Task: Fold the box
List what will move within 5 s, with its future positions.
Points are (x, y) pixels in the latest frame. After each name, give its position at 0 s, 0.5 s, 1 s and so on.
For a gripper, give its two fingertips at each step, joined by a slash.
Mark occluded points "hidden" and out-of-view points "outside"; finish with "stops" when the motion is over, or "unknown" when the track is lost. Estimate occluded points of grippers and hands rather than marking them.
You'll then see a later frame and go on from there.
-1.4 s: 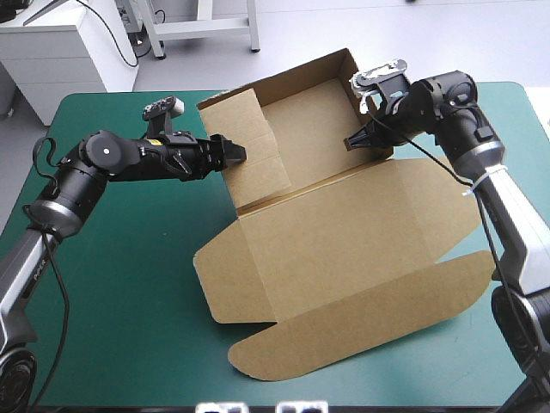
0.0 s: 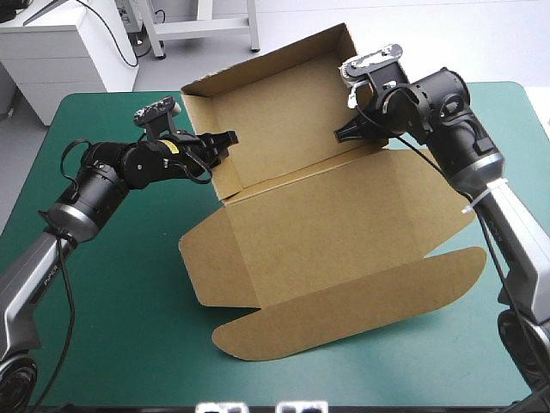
brown cardboard box: (321, 204) (312, 223) (305, 242) (302, 257) (302, 258) (298, 260) (298, 256) (298, 259) (298, 259) (303, 265) (309, 273)
left gripper: (223, 150)/(217, 160) (226, 159)/(218, 165) (229, 170)/(220, 172) (233, 184)/(224, 186) (235, 184)/(222, 186) (239, 174)/(212, 174) (230, 122)/(203, 125) (206, 74)/(186, 89) (166, 149)/(152, 166) (150, 215)/(128, 231) (140, 280)/(107, 294)
right gripper: (363, 127)/(370, 127) (362, 149)/(370, 149) (362, 171)/(370, 171) (362, 188)/(370, 188) (360, 189)/(372, 190) (351, 186)/(381, 186) (349, 148)/(381, 145) (350, 138)/(384, 135) (348, 168)/(383, 164) (352, 177)/(376, 174) (356, 181)/(368, 179)

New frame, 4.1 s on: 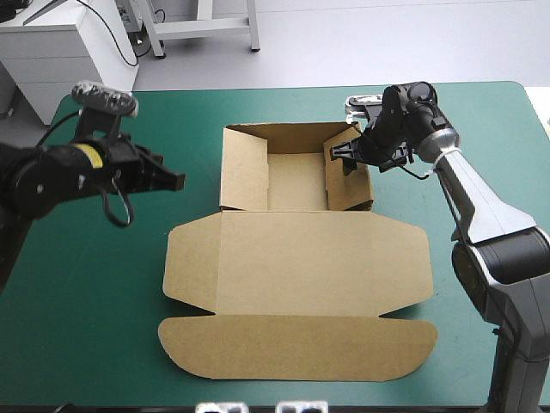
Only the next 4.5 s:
brown cardboard box: (298, 259) (304, 266) (310, 274) (329, 235) (393, 167) (435, 176) (439, 187) stops
left gripper: (159, 162)/(146, 179) (148, 226)/(124, 242) (138, 291)/(103, 305) (137, 303)/(100, 318) stops
right gripper: (348, 173)/(382, 169) (352, 177)/(375, 175) (357, 182)/(367, 180) (381, 152)/(389, 150) (466, 103)/(474, 104) (514, 121)/(522, 123) (514, 131)/(531, 135) (509, 138)/(542, 145) (489, 191)/(526, 195) (469, 243)/(510, 246)

